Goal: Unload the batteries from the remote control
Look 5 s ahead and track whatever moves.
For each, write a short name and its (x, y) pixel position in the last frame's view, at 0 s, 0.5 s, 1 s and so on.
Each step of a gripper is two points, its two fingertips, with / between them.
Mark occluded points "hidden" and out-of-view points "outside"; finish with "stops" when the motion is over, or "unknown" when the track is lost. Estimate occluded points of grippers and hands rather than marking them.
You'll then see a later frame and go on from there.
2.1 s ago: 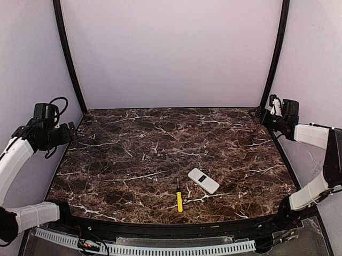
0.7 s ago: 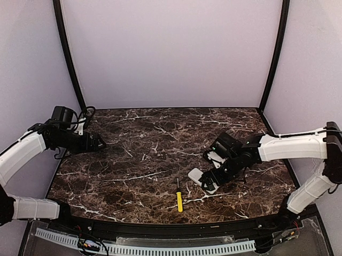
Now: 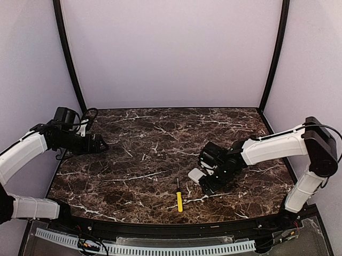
white remote control: (204, 181) (204, 181) (201, 176) (186, 154) (175, 142) (171, 140) (168, 139) (165, 139) (160, 137) (145, 133) (142, 132)
small white battery cover: (194, 174) (194, 174) (192, 169) (178, 147) (166, 135) (162, 134) (158, 133) (155, 133) (150, 132) (134, 130) (131, 129)
left gripper: (109, 148)/(107, 145) (111, 148)/(110, 145) (121, 148)/(119, 145) (135, 142)/(133, 139) (152, 142)/(151, 138) (161, 138)/(160, 133) (166, 138)/(165, 134) (165, 138)/(164, 135) (160, 136)/(159, 133) (145, 131)/(144, 129) (142, 130)/(141, 128)
right gripper: (206, 192)/(215, 183) (206, 191)/(214, 183) (204, 185)/(210, 178) (190, 164)/(196, 157) (179, 154)/(185, 145) (175, 153)/(181, 144) (172, 152)/(179, 143) (169, 153)/(177, 142) (163, 153)/(173, 141) (169, 140)/(173, 136) (179, 129)/(180, 126)

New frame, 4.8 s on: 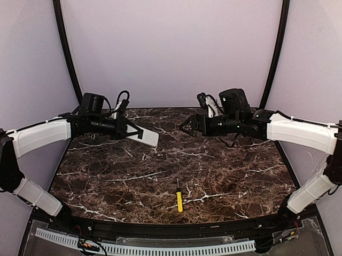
white remote control: (141, 134) (144, 127) (146, 123) (150, 124) (150, 123) (150, 123) (151, 117) (151, 121) stops
small white battery cover: (130, 131) (132, 124) (134, 121) (138, 122) (138, 122) (137, 121) (137, 116) (138, 118) stops
left gripper: (141, 132)/(141, 131) (143, 125)/(143, 123) (146, 121)/(145, 120) (150, 122)/(149, 121) (149, 121)/(149, 120) (149, 121)/(149, 119) (150, 114)/(149, 113) (151, 118)/(150, 117) stops
right gripper: (180, 129)/(180, 126) (177, 130)/(179, 126) (163, 126)/(164, 123) (159, 124)/(161, 122) (160, 125)/(161, 122) (160, 125)/(161, 123) (163, 122)/(164, 120) (162, 121)/(164, 119) (162, 119)/(164, 117) (162, 123)/(164, 121) (163, 124)/(164, 122)

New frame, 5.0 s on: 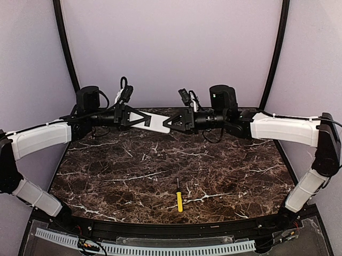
white remote control: (149, 121) (151, 116) (152, 118) (155, 122) (165, 126) (169, 132) (169, 132) (170, 132) (171, 131) (172, 132) (173, 134)
small white battery cover: (136, 119) (137, 114) (139, 116) (142, 120) (151, 125) (155, 131) (156, 132) (156, 132) (156, 131) (156, 132) (159, 134)
left gripper: (149, 118)/(148, 117) (150, 113)/(149, 112) (151, 115)/(151, 114) (154, 118)/(153, 117) (151, 125)/(149, 122) (153, 131)/(151, 128) (158, 133)/(156, 131) (160, 133)/(158, 131) (159, 132)/(158, 130) (160, 133)/(158, 131) (160, 135)/(159, 133)
right gripper: (163, 124)/(164, 122) (157, 125)/(158, 127) (158, 118)/(159, 119) (159, 120)/(160, 119) (168, 124)/(169, 123) (171, 130)/(172, 128) (171, 131)/(172, 129) (172, 131)/(173, 129) (173, 130)/(174, 128) (174, 130)/(175, 129) (176, 133)/(177, 131)

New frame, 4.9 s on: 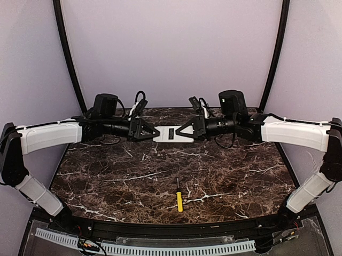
white remote control: (173, 134) (175, 135) (177, 137) (179, 140) (182, 146) (182, 150) (183, 156) (181, 160) (177, 164) (174, 167) (173, 168)
small white battery cover: (159, 134) (160, 135) (161, 136) (159, 139) (149, 149) (142, 162) (139, 170) stops
left gripper: (160, 134)/(159, 132) (159, 137)/(158, 134) (159, 137)/(158, 135) (158, 140)/(156, 138) (151, 149)/(150, 147) (142, 161)/(141, 159) (140, 167)/(139, 163) (143, 164)/(141, 160) (144, 166)/(142, 162) stops
right gripper: (176, 133)/(177, 131) (177, 134)/(178, 132) (179, 135)/(180, 133) (180, 139)/(181, 137) (182, 145)/(183, 143) (182, 149)/(183, 147) (182, 154)/(183, 152) (181, 158)/(182, 156) (177, 161)/(178, 160) (174, 163)/(175, 162) (174, 165)/(174, 162)

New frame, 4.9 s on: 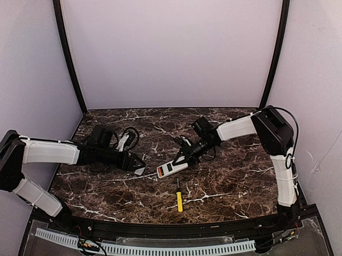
yellow-handled screwdriver: (179, 196) (179, 196) (179, 196) (179, 196) (179, 196) (179, 196) (179, 196) (177, 194) (173, 160) (170, 138) (168, 129)
left gripper: (146, 166)/(144, 163) (146, 167)/(144, 164) (149, 170)/(148, 167) (161, 183)/(164, 178) (174, 195)/(182, 191) (176, 197)/(185, 197) (176, 197)/(183, 198) (175, 195)/(180, 195) (174, 159)/(176, 157) (172, 135)/(171, 133) (169, 126)/(168, 123)
right gripper: (173, 165)/(174, 163) (183, 164)/(176, 160) (191, 160)/(181, 156) (199, 156)/(192, 153) (206, 158)/(200, 155) (209, 159)/(203, 156) (209, 161)/(203, 158) (211, 156)/(205, 152) (211, 141)/(203, 134) (200, 135)/(190, 126) (184, 131)/(185, 124)

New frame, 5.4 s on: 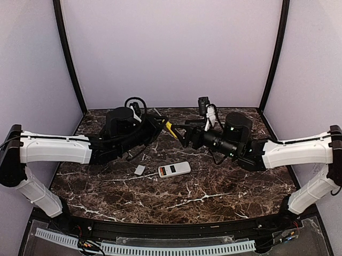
yellow-handled screwdriver: (167, 124) (167, 118) (166, 117) (164, 117) (163, 117) (162, 116) (161, 117) (162, 119) (170, 118) (185, 114) (199, 116)
left gripper: (167, 121)/(166, 118) (165, 115)/(164, 114) (164, 114)/(162, 112) (163, 114)/(161, 112) (162, 114)/(160, 112) (161, 113)/(160, 111) (160, 114)/(159, 112) (149, 117)/(153, 108) (136, 126)/(143, 113) (128, 147)/(134, 134) (127, 172)/(135, 159)
right gripper: (172, 127)/(185, 123) (168, 125)/(180, 121) (165, 122)/(175, 117) (164, 120)/(171, 117) (163, 120)/(169, 117) (162, 119)/(167, 117) (161, 120)/(166, 117) (163, 122)/(166, 119) (170, 120)/(173, 117) (185, 116)/(188, 114) (200, 118)/(203, 115)

